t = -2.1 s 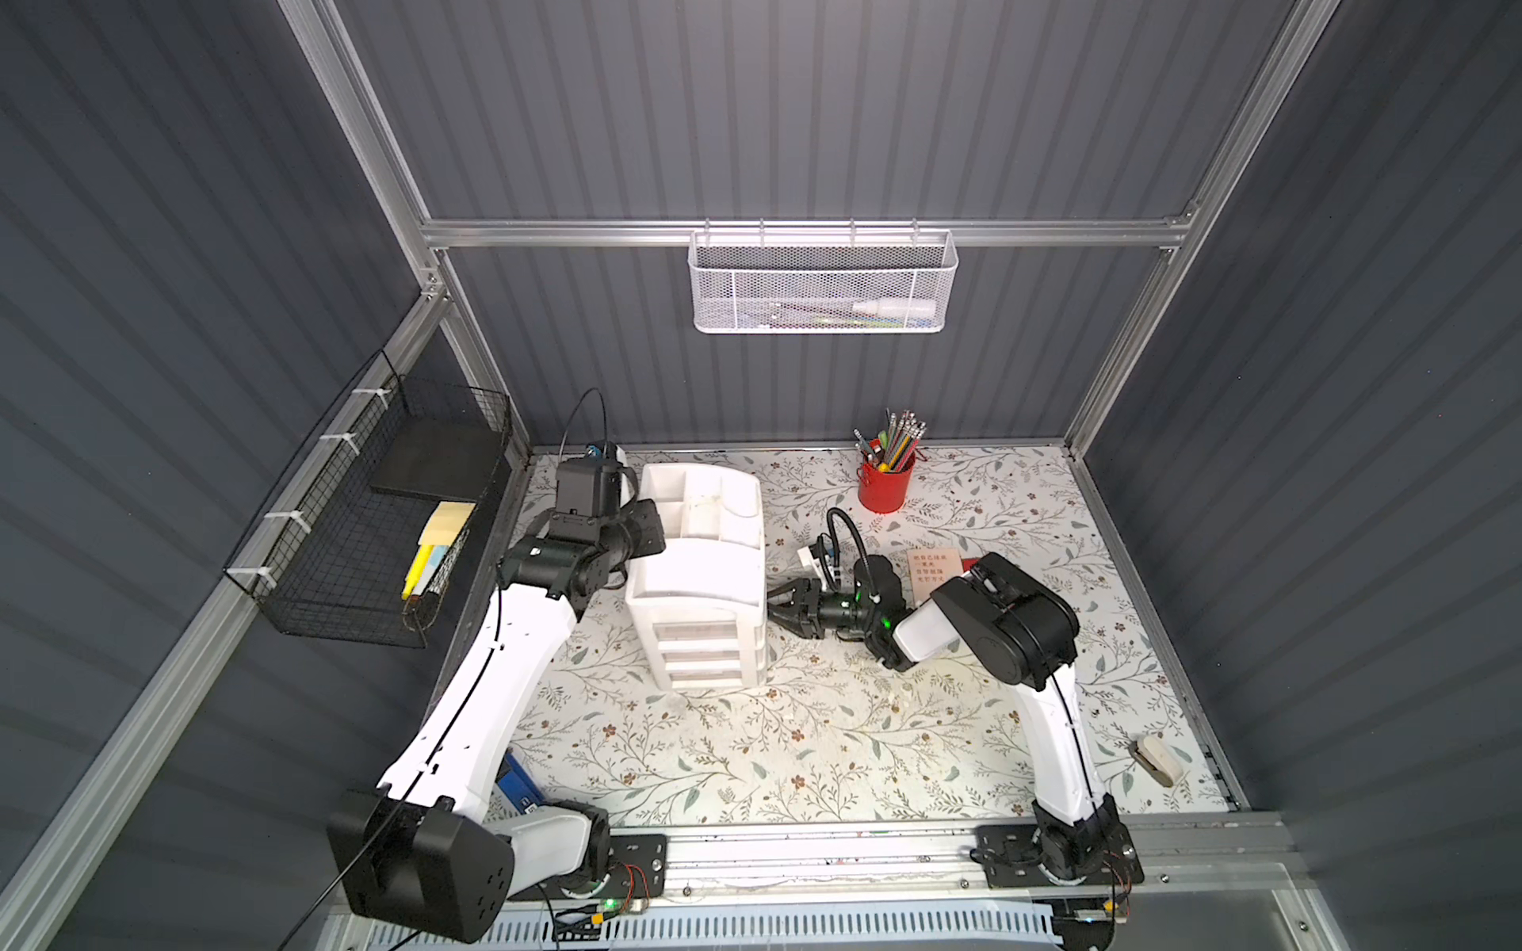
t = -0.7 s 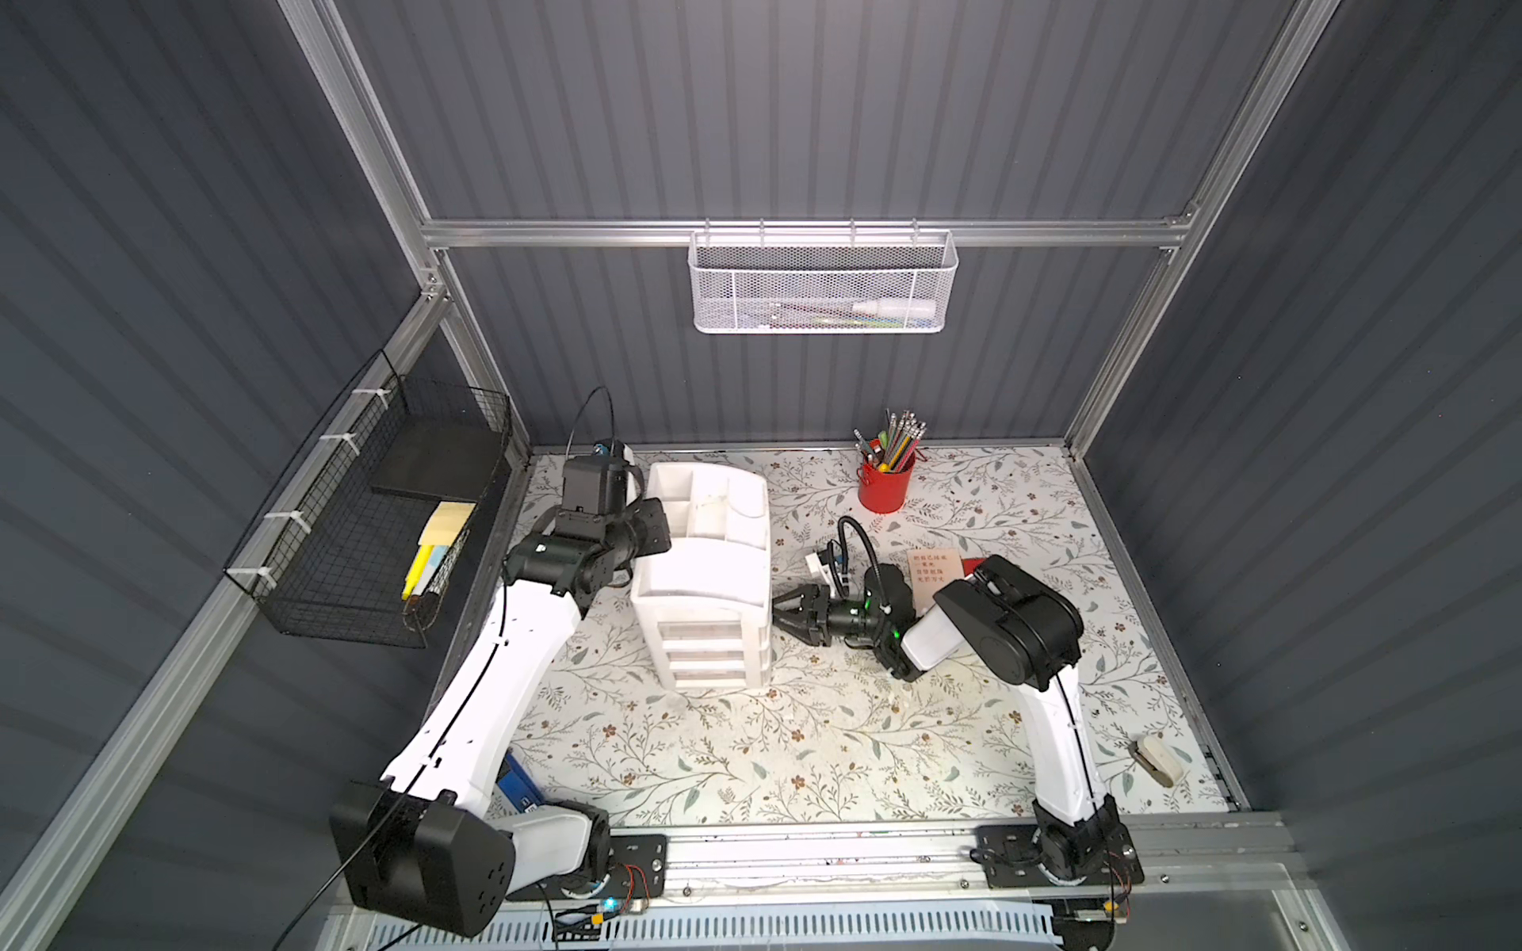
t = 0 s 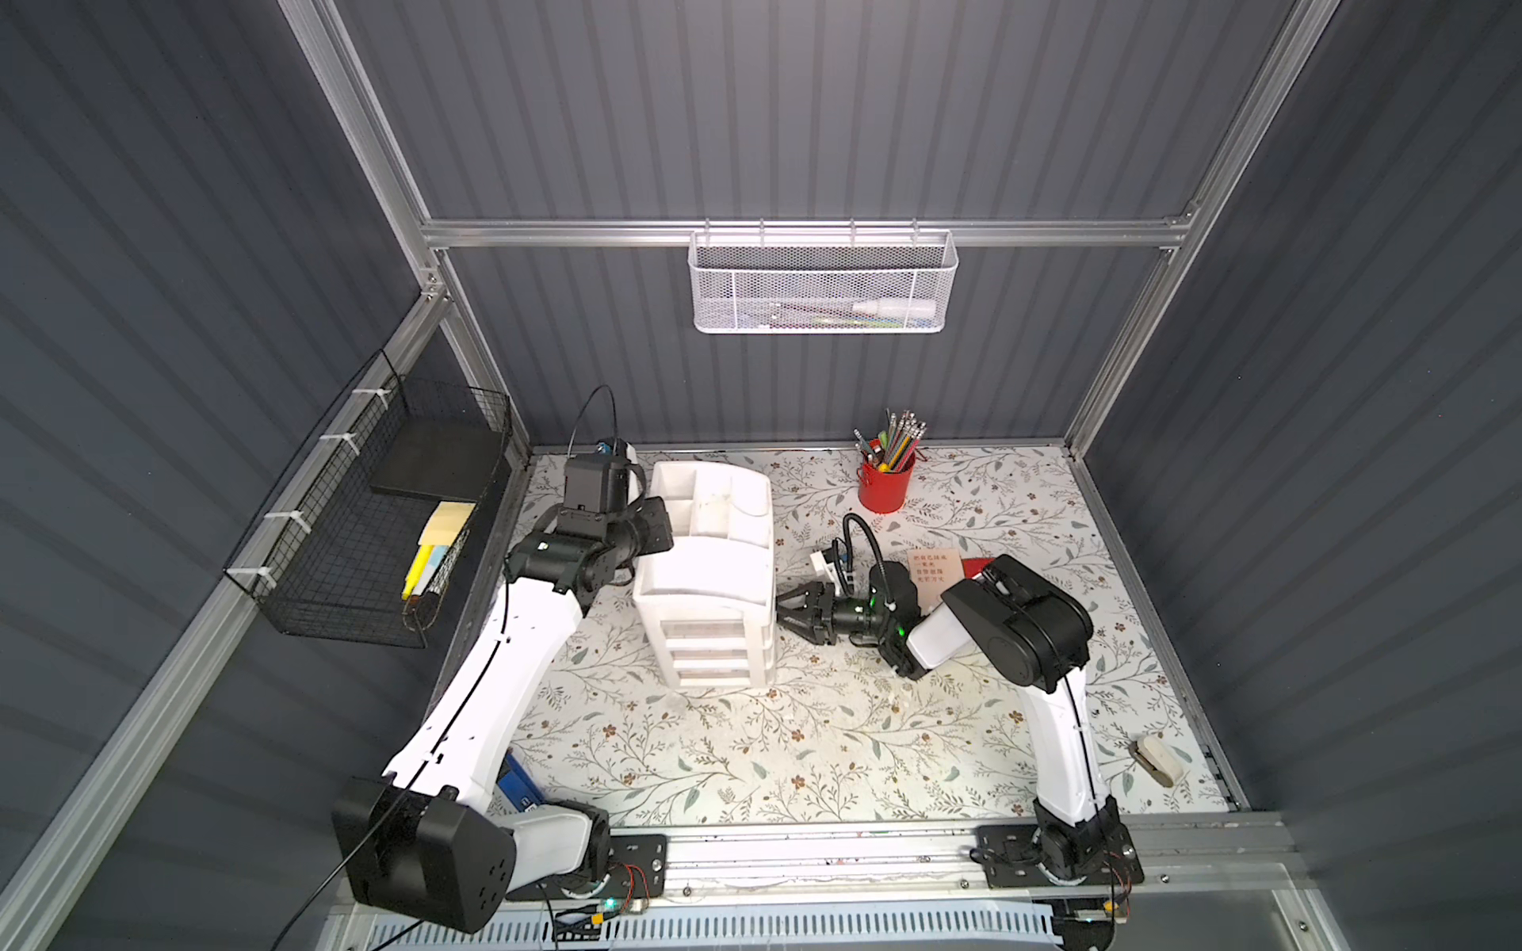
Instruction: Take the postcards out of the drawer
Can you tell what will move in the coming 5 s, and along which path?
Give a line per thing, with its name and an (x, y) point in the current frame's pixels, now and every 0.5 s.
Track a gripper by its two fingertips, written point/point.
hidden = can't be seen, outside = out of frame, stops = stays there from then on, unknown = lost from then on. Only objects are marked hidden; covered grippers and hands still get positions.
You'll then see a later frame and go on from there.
robot's right gripper: (768, 604)/(774, 618) (766, 601)/(771, 617) (763, 597)/(767, 612) (766, 596)/(771, 611) (780, 573)/(783, 587) (780, 581)/(783, 594) (771, 595)/(775, 610) stops

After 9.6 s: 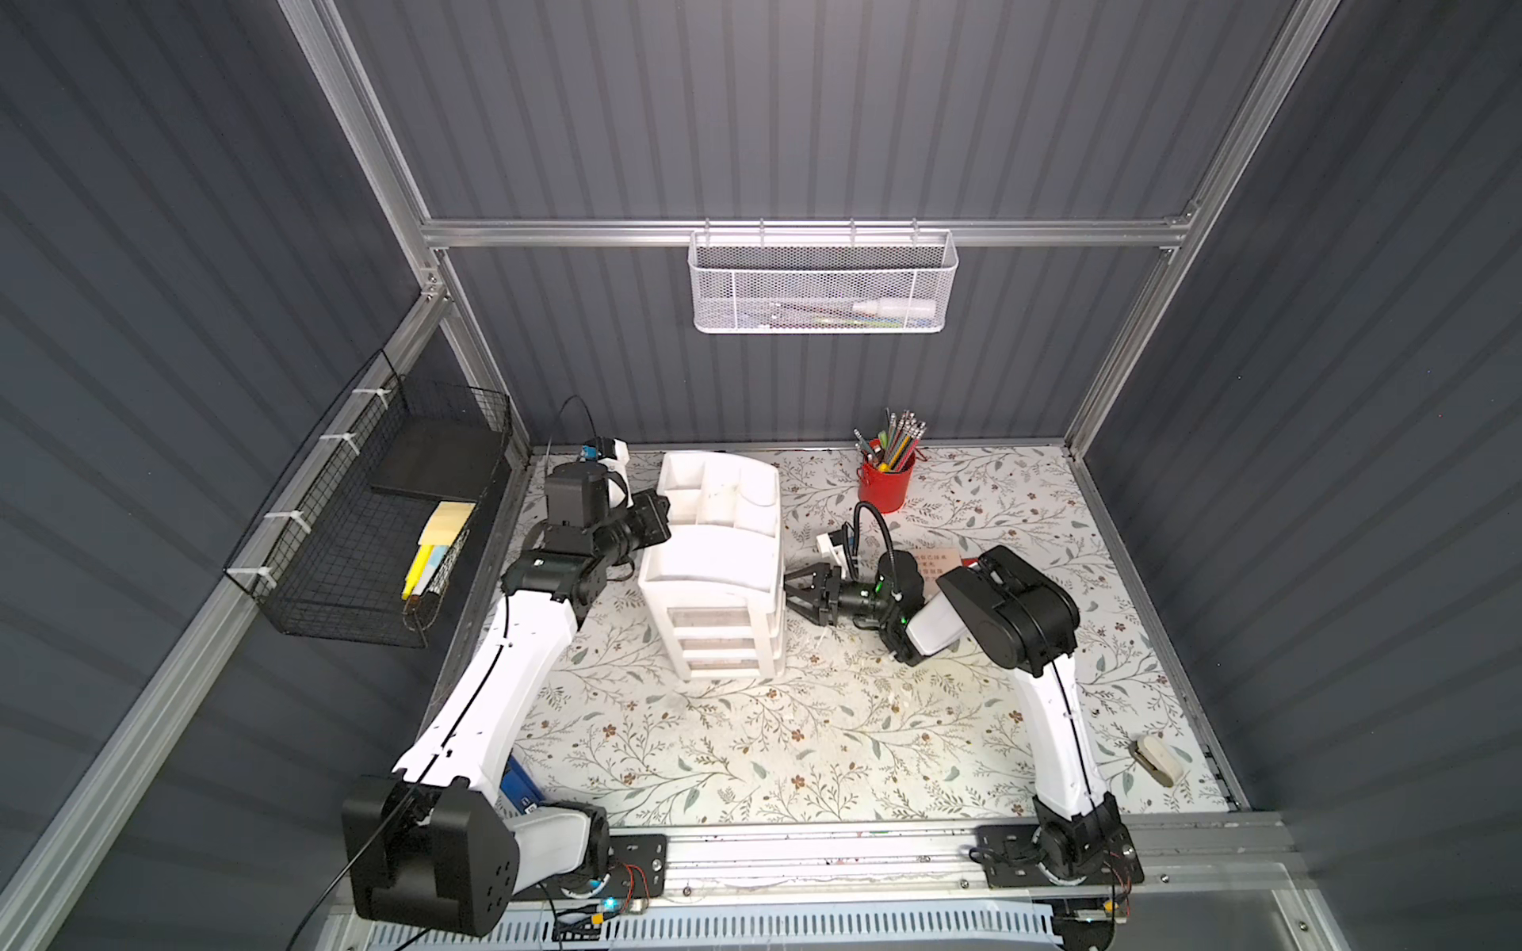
clear plastic drawer: (730, 604) (732, 602) (733, 601) (734, 600) (735, 599) (733, 597) (733, 597) (733, 596) (735, 592) (742, 584) (750, 577)
robot's right gripper: (775, 583)/(777, 598) (777, 582)/(781, 597) (788, 575)/(791, 590) (791, 575)/(793, 590) (783, 585)/(786, 601) (777, 580)/(779, 595) (784, 580)/(787, 596) (784, 576)/(787, 592) (776, 574)/(779, 590) (776, 565)/(779, 582) (795, 533)/(796, 549)

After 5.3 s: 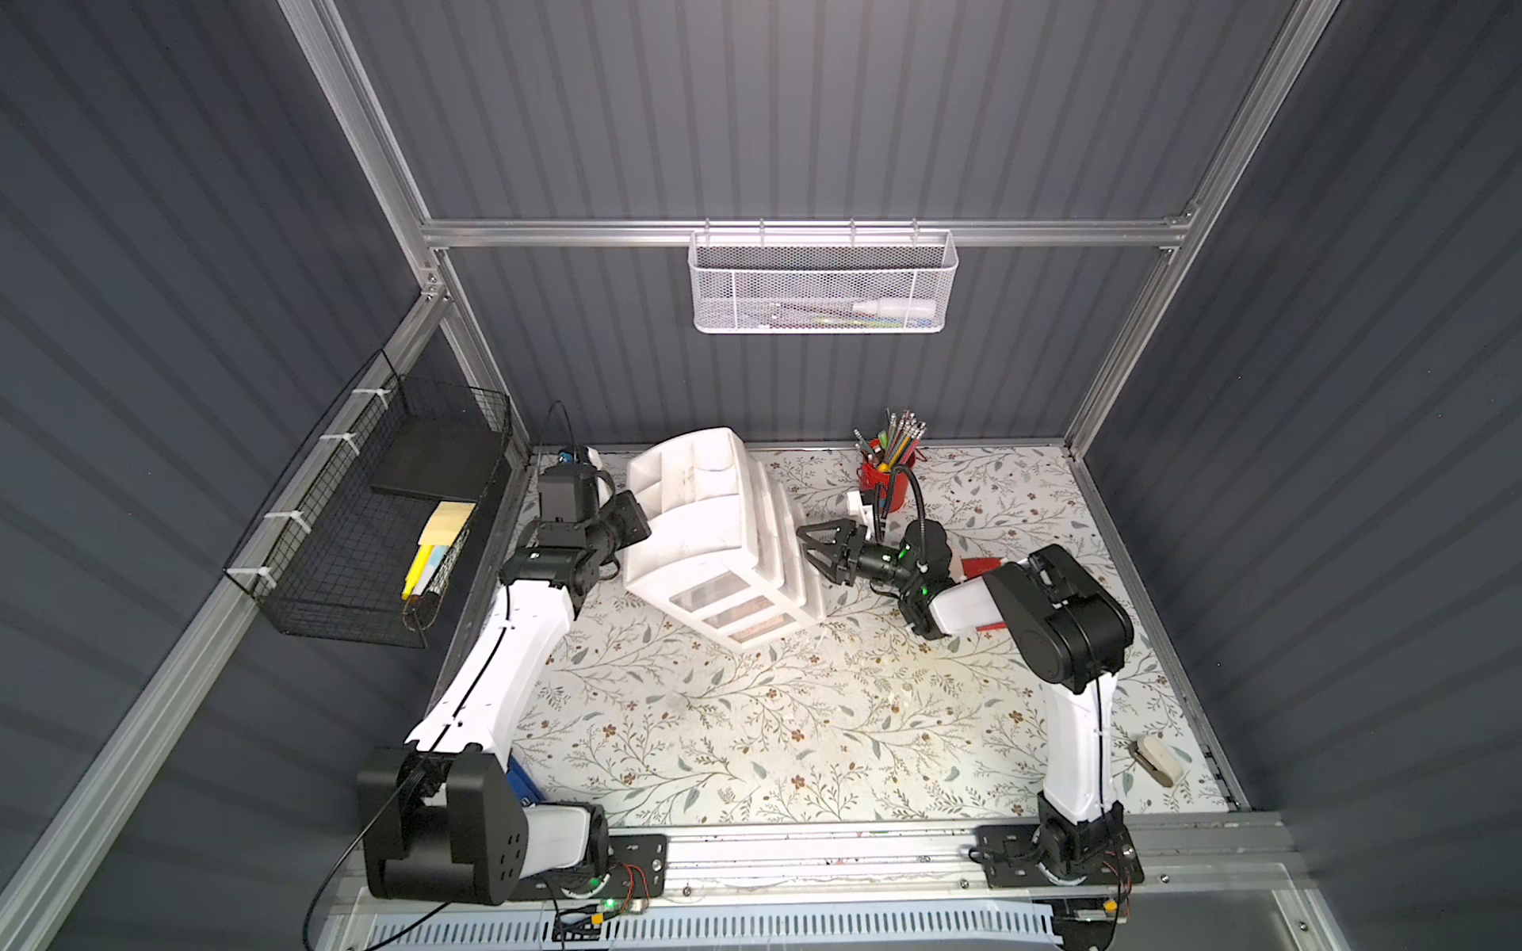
white drawer organizer: (721, 540) (724, 540) (728, 540) (728, 540) (724, 543) (721, 546) (714, 550) (706, 554) stops
robot's right gripper: (795, 532)/(796, 549) (802, 524)/(802, 542) (808, 522)/(808, 541) (809, 522)/(809, 540) (815, 516)/(813, 535) (812, 519)/(810, 539) (808, 530)/(806, 551) (800, 548)/(800, 565) (794, 568)/(801, 581) (792, 578)/(801, 589) (794, 583)/(802, 592)

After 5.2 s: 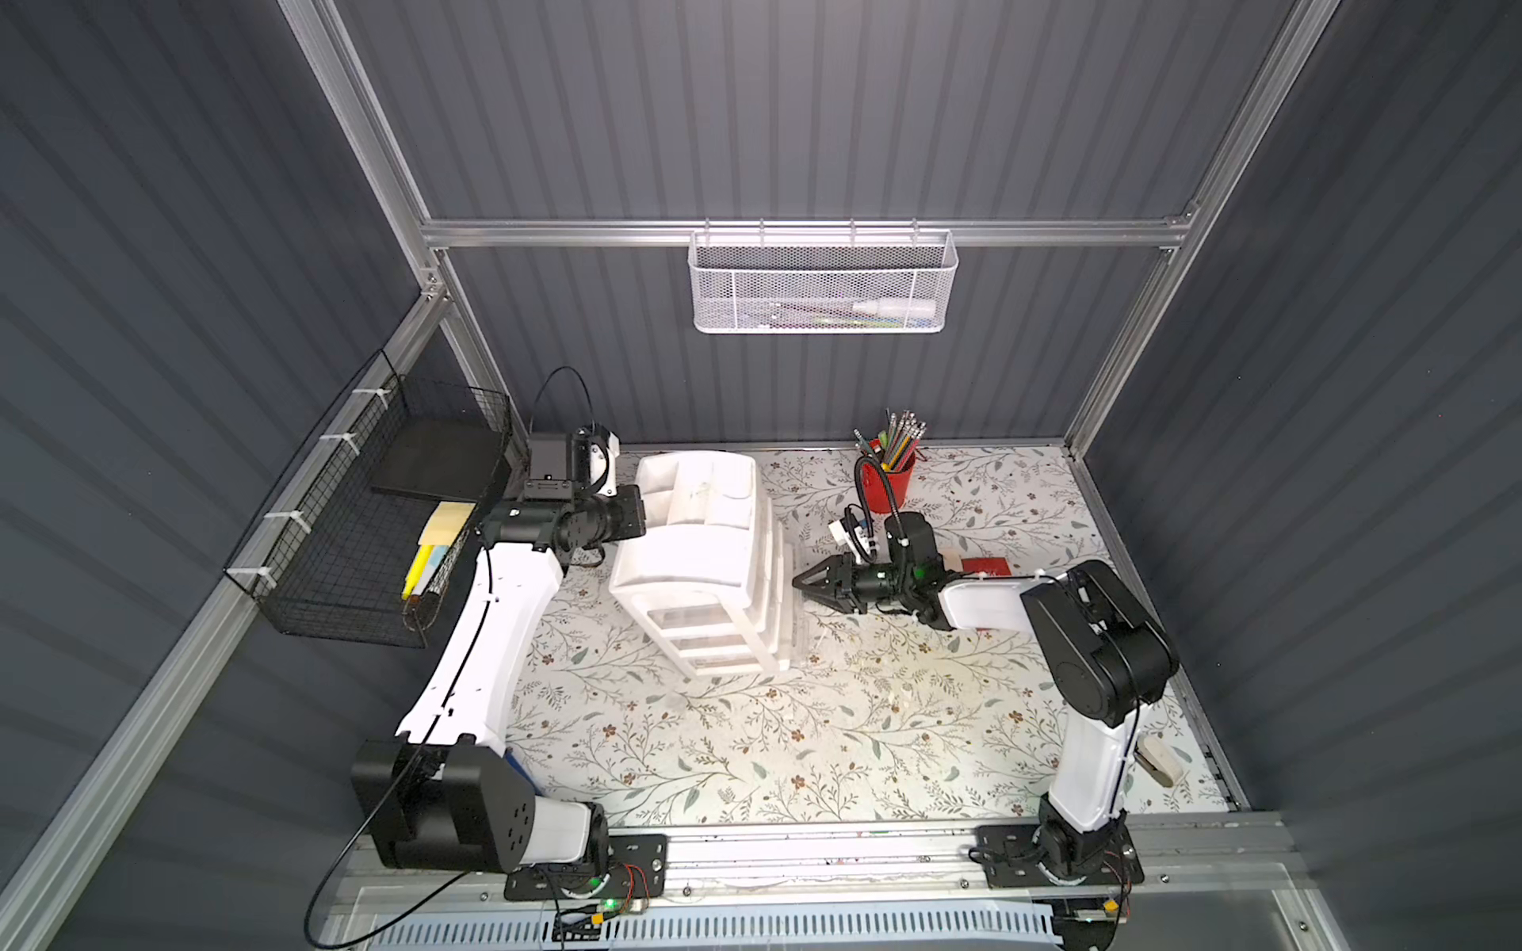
clear plastic drawer: (749, 602) (752, 602) (759, 604) stops
robot's right gripper: (794, 584)/(801, 592) (797, 585)/(805, 593) (805, 591)/(813, 598) (816, 595)/(823, 603) (821, 602)/(829, 609) (825, 609)/(834, 616) (830, 615)/(840, 624) (822, 582)/(840, 589) (786, 613)/(810, 616) (763, 625)/(793, 627) (757, 625)/(789, 626)

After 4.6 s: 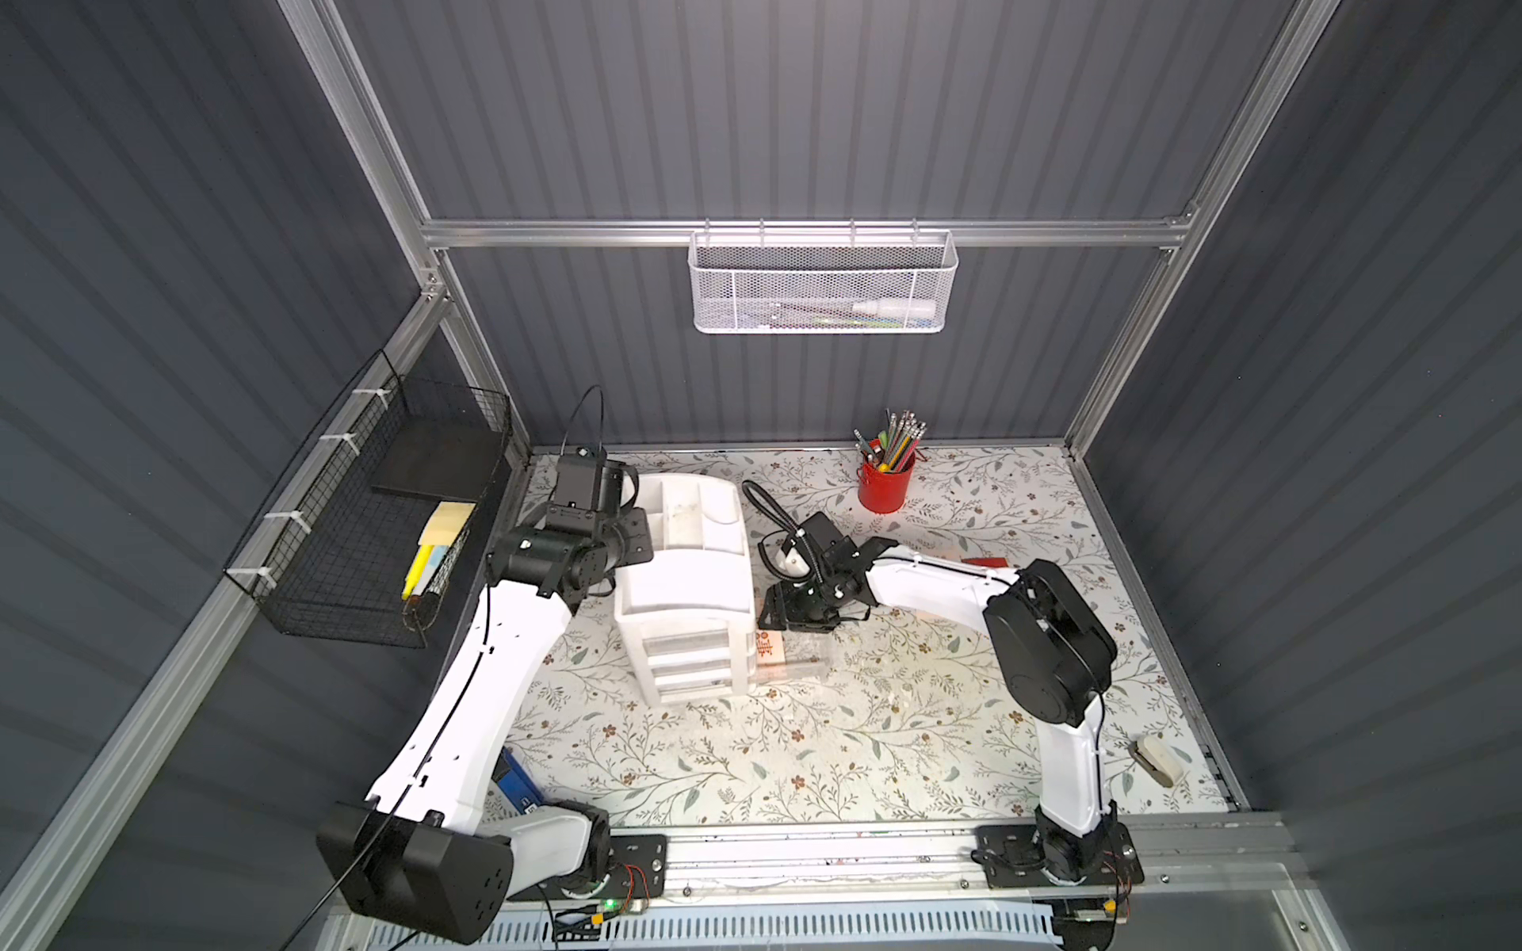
cream postcard with red characters: (759, 637) (759, 637) (759, 637) (753, 637) (751, 637) (749, 637) (746, 634) (742, 630) (743, 625) (749, 612) (764, 597)
robot's right gripper: (760, 625)/(790, 626) (757, 624)/(789, 625) (749, 626)/(778, 628) (745, 625)/(772, 631) (746, 622)/(770, 629) (746, 622)/(767, 629) (743, 618)/(759, 624) (744, 618)/(754, 621) (749, 617)/(753, 619) (758, 618)/(760, 618) (775, 586)/(777, 586)

